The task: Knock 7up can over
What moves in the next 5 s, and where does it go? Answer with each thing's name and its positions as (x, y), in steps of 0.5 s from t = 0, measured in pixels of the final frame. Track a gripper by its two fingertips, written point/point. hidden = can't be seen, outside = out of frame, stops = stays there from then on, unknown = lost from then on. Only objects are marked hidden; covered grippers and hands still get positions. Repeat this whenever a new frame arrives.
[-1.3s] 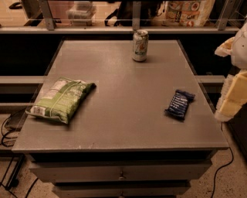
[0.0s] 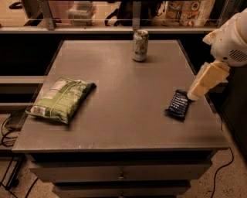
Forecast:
7up soda can: (140, 46) (140, 46) (140, 46) (140, 46) (140, 46) (140, 46) (140, 46) (140, 46) (138, 45) (136, 42) (141, 38)
robot gripper: (192, 97)/(205, 40) (177, 87)/(194, 38) (167, 80)/(185, 36) (160, 75)/(179, 34) (152, 70)/(171, 34) (144, 65)/(163, 33) (137, 60)/(155, 32) (133, 58)/(149, 32) (130, 52)/(140, 36) (131, 47)/(135, 38) (137, 44)/(140, 34)

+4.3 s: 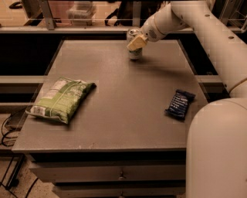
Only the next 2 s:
7up soda can: (135, 44) (140, 39) (145, 42) (151, 50) (158, 59)
robot gripper: (129, 48)/(134, 39) (135, 45)/(138, 35) (141, 49)/(144, 38) (149, 58)/(151, 46) (157, 68)/(157, 55)

